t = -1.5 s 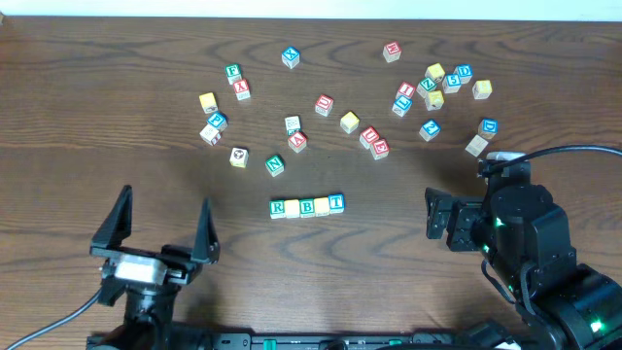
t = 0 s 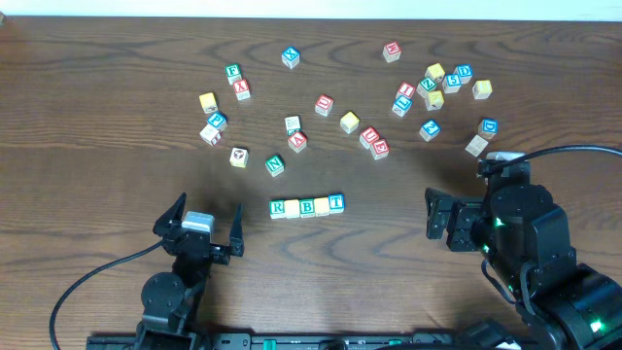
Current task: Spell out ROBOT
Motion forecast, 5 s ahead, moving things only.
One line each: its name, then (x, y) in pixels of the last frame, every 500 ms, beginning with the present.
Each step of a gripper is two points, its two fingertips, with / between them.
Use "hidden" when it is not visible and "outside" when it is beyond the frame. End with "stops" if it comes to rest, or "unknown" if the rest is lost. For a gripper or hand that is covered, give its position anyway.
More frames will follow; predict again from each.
robot's left gripper: (187, 196)/(238, 206) (187, 196)/(238, 206) (187, 196)/(238, 206) (187, 196)/(238, 206) (187, 196)/(238, 206) (187, 196)/(238, 206) (187, 196)/(238, 206) (187, 196)/(238, 206) (187, 196)/(238, 206) (176, 197)/(228, 203) (171, 197)/(223, 202)
robot's right gripper: (429, 192)/(487, 192) (429, 192)/(487, 192) (429, 192)/(487, 192) (442, 159)/(499, 151) (444, 192)/(501, 183) (443, 200)/(495, 196) stops

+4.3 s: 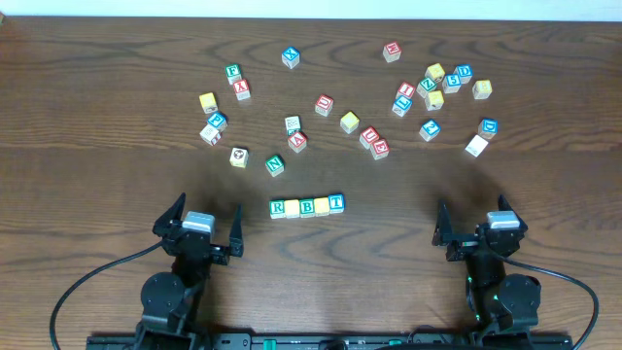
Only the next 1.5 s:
robot's left gripper: (186, 196)/(238, 206) (171, 197)/(223, 202) stops

